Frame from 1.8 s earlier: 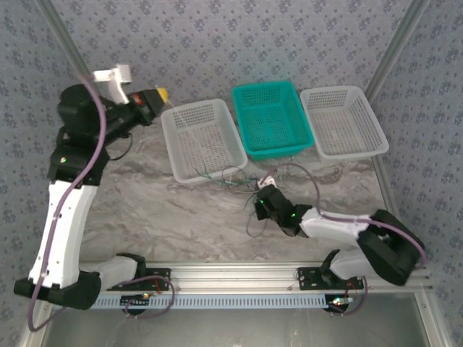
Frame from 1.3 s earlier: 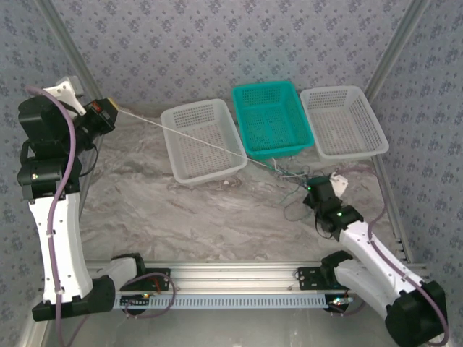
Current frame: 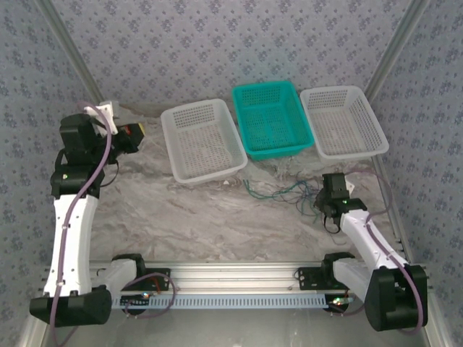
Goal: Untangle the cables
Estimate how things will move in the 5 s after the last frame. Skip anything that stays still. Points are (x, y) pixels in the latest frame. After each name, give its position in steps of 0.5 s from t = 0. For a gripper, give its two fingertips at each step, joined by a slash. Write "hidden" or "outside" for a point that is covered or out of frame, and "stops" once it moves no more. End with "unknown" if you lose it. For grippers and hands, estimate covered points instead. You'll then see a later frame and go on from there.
white cable: (206, 159) (194, 147) (196, 148) (197, 148) (177, 133) (168, 116) (158, 99) (158, 83) (192, 83) (203, 120) (213, 156)
green cable: (292, 195) (291, 196) (288, 195) (281, 192) (315, 198) (313, 199) (311, 200) (309, 201) (305, 202) stops
green cable: (277, 194) (276, 193) (273, 194) (273, 190) (310, 195) (308, 196) (306, 197) (303, 198) (299, 199) (296, 200) (294, 200)
dark blue cable: (306, 198) (305, 200) (304, 197) (297, 201) (321, 210) (320, 210) (319, 210) (318, 210) (315, 210) (313, 210) (311, 210)
robot's left gripper: (140, 127)/(140, 127) (137, 86)/(137, 86) (145, 90)/(145, 90) (143, 92)/(143, 92) (65, 69)/(65, 69) (75, 12)/(75, 12) outside outside outside (194, 82)/(194, 82) (177, 90)/(199, 95)
robot's right gripper: (324, 201)/(328, 204) (288, 174)/(313, 180) (296, 183)/(313, 193) (305, 191)/(306, 191) (346, 202)/(346, 203) (347, 203)/(347, 204) (341, 203)/(341, 203) (336, 204)/(337, 204) (332, 203)/(333, 204) (329, 202)/(330, 202) (326, 201)/(327, 201)

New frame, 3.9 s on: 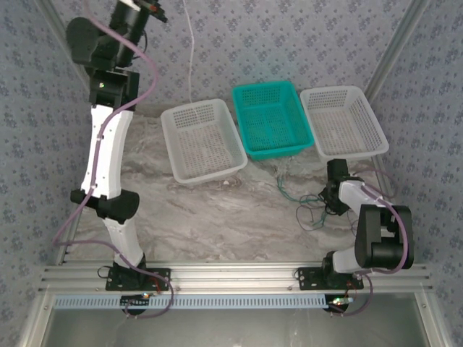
white cable: (190, 76) (201, 112) (211, 149) (216, 163) (216, 163) (217, 158) (220, 145) (217, 147) stops
green cable: (305, 202) (303, 202) (302, 202) (291, 201) (274, 200) (269, 200) (269, 200) (272, 196) (276, 191) (276, 192) (264, 201)
green cable: (300, 199) (297, 199) (294, 200) (282, 199) (265, 199) (260, 200) (260, 200) (261, 196) (262, 192) (260, 192) (254, 197)
dark blue cable: (315, 210) (313, 210) (311, 210) (302, 208) (285, 205) (280, 206) (280, 206) (280, 202) (280, 199) (280, 200) (269, 210)
robot's left gripper: outside (192, 60)/(192, 60) (181, 95)/(201, 100) (187, 149)/(207, 152) (197, 194)/(216, 197) (207, 191)/(207, 191) (199, 141)/(199, 141) (193, 127)/(210, 130) (226, 175)/(237, 172) (241, 172)/(241, 172) (246, 172)/(246, 172)
robot's right gripper: (333, 204)/(334, 204) (330, 202)/(330, 203) (326, 201)/(327, 202) (320, 199)/(320, 199) (292, 191)/(293, 192) (292, 193)/(293, 193) (292, 193)/(293, 193) (294, 189)/(295, 190) (297, 181)/(298, 182) (292, 181)/(302, 188) (269, 174)/(286, 174)

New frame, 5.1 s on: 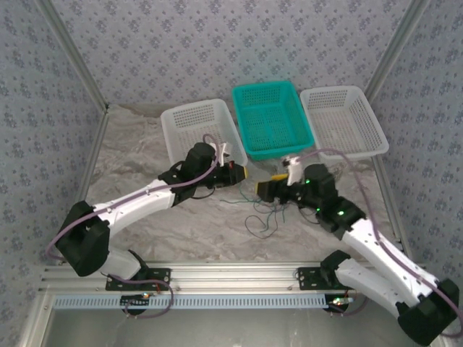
green cable: (262, 203) (263, 198) (265, 193) (275, 187) (286, 181) (297, 176) (310, 182) (318, 187) (314, 181) (310, 168) (331, 167)
green cable: (252, 198) (250, 192) (247, 185) (245, 185) (243, 185) (240, 185) (231, 187) (224, 195) (219, 201) (215, 204) (193, 213)
dark blue cable: (266, 213) (264, 213) (262, 213) (261, 206) (261, 199) (260, 192) (273, 193) (270, 201) (264, 201) (258, 197) (239, 197)
robot's left gripper: (246, 173)/(247, 173) (247, 169)/(247, 169) (222, 166)/(231, 164) (241, 180)/(250, 174) (243, 173)/(243, 173) (228, 179)/(228, 179) (203, 183)/(203, 183) (195, 189)/(195, 189) (186, 193)/(186, 193) (189, 198)/(189, 198) (170, 213)/(170, 213)
robot's right gripper: (256, 184)/(271, 179) (237, 192)/(239, 190) (254, 173)/(255, 172) (254, 168)/(254, 168) (275, 163)/(276, 163) (326, 161)/(327, 162) (355, 169)/(355, 170) (379, 182)/(379, 183) (384, 167)/(384, 167) (356, 146)/(356, 146) (385, 156)/(385, 156)

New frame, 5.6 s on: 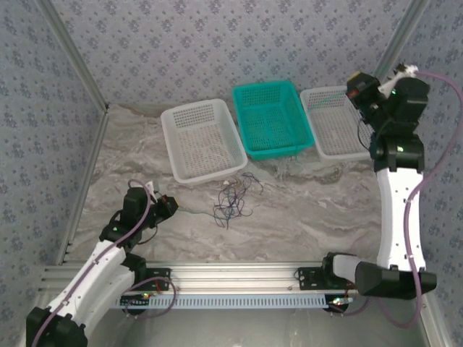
green cable: (313, 119) (286, 119) (267, 119) (261, 120) stops
green cable: (190, 210) (196, 201) (207, 192) (223, 180) (235, 169) (239, 167) (239, 167) (236, 166) (230, 163) (226, 154) (224, 138)
dark blue cable: (234, 198) (235, 198) (237, 196) (243, 192) (249, 189) (252, 191) (254, 192) (251, 189) (267, 178) (286, 172) (287, 176)
robot's left gripper: (176, 202)/(176, 202) (186, 191)/(186, 191) (201, 179)/(201, 179) (221, 164)/(221, 164) (235, 152)/(235, 152) (238, 153)/(238, 153) (238, 153)/(238, 153) (237, 153)/(237, 153) (224, 150)/(224, 150) (185, 140)/(185, 140) (189, 134)/(189, 134)
robot's right gripper: (353, 77)/(353, 78) (302, 62)/(303, 62) (278, 93)/(293, 104) (277, 94)/(300, 104) (267, 183)/(287, 180) (270, 189)/(288, 186) (259, 205)/(276, 191) (252, 193)/(264, 183) (263, 182)/(264, 181) (308, 177)/(308, 177) (307, 186)/(308, 186)

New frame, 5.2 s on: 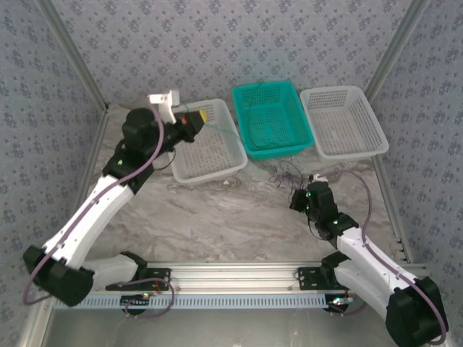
green cable: (224, 132) (256, 121) (271, 142) stops
dark blue cable: (287, 178) (290, 187) (292, 190) (270, 180) (253, 179) (249, 181) (268, 190) (261, 192) (255, 183) (246, 181) (237, 182)
robot's left gripper: (204, 113)/(204, 113) (247, 96)/(249, 96) (226, 97)/(242, 101) (215, 149)/(229, 156) (229, 179)/(237, 183) (230, 181)/(230, 181) (228, 171)/(228, 171) (231, 171)/(231, 171) (224, 164)/(224, 164) (176, 133)/(176, 133) (192, 139)/(192, 139)
robot's right gripper: (296, 193)/(297, 193) (301, 202)/(302, 202) (301, 204)/(302, 205) (278, 192)/(279, 192) (256, 186)/(257, 186) (259, 184)/(260, 184) (300, 197)/(312, 206) (251, 183)/(273, 177) (255, 188)/(264, 182) (277, 191)/(288, 190) (243, 191)/(263, 175)

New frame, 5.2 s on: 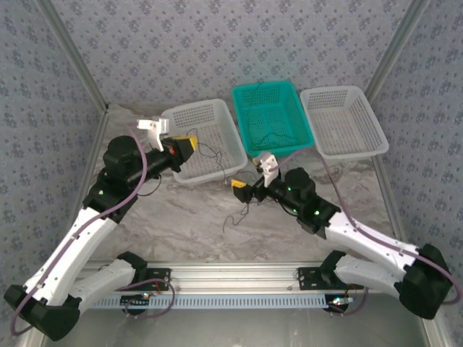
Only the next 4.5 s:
dark blue cable: (233, 182) (239, 184) (254, 182) (265, 181) (267, 177) (294, 162) (320, 156) (313, 160) (315, 158) (329, 146)
robot's left gripper: (195, 139)/(195, 139) (193, 139)/(193, 139) (186, 147)/(198, 151) (234, 176)/(244, 183) (275, 175)/(284, 184) (267, 183)/(268, 183) (251, 192)/(258, 197) (282, 153)/(296, 173) (305, 166)/(308, 169) (280, 196)/(280, 196)
robot's right gripper: (233, 180)/(253, 162) (219, 159)/(220, 158) (254, 133)/(254, 133) (264, 121)/(264, 122) (267, 114)/(268, 114) (336, 101)/(337, 101) (383, 63)/(383, 64) (342, 72)/(342, 73) (336, 73)/(336, 74) (387, 51)/(387, 51)

